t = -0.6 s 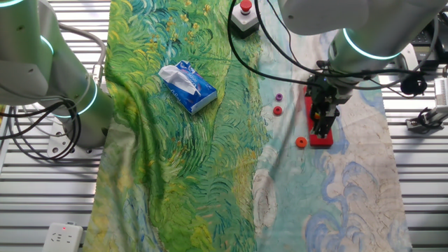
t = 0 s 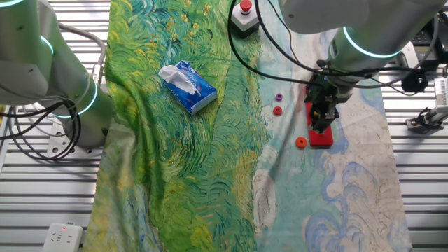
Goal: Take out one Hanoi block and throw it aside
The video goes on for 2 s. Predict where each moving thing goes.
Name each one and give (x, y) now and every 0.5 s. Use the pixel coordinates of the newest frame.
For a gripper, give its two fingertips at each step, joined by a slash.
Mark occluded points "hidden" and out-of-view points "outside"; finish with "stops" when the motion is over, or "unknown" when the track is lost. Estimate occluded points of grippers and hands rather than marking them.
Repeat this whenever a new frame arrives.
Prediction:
gripper: (308, 99)/(314, 130) (308, 105)/(311, 122) (309, 109)/(311, 118) (309, 113)/(309, 113) (309, 113)/(309, 113)

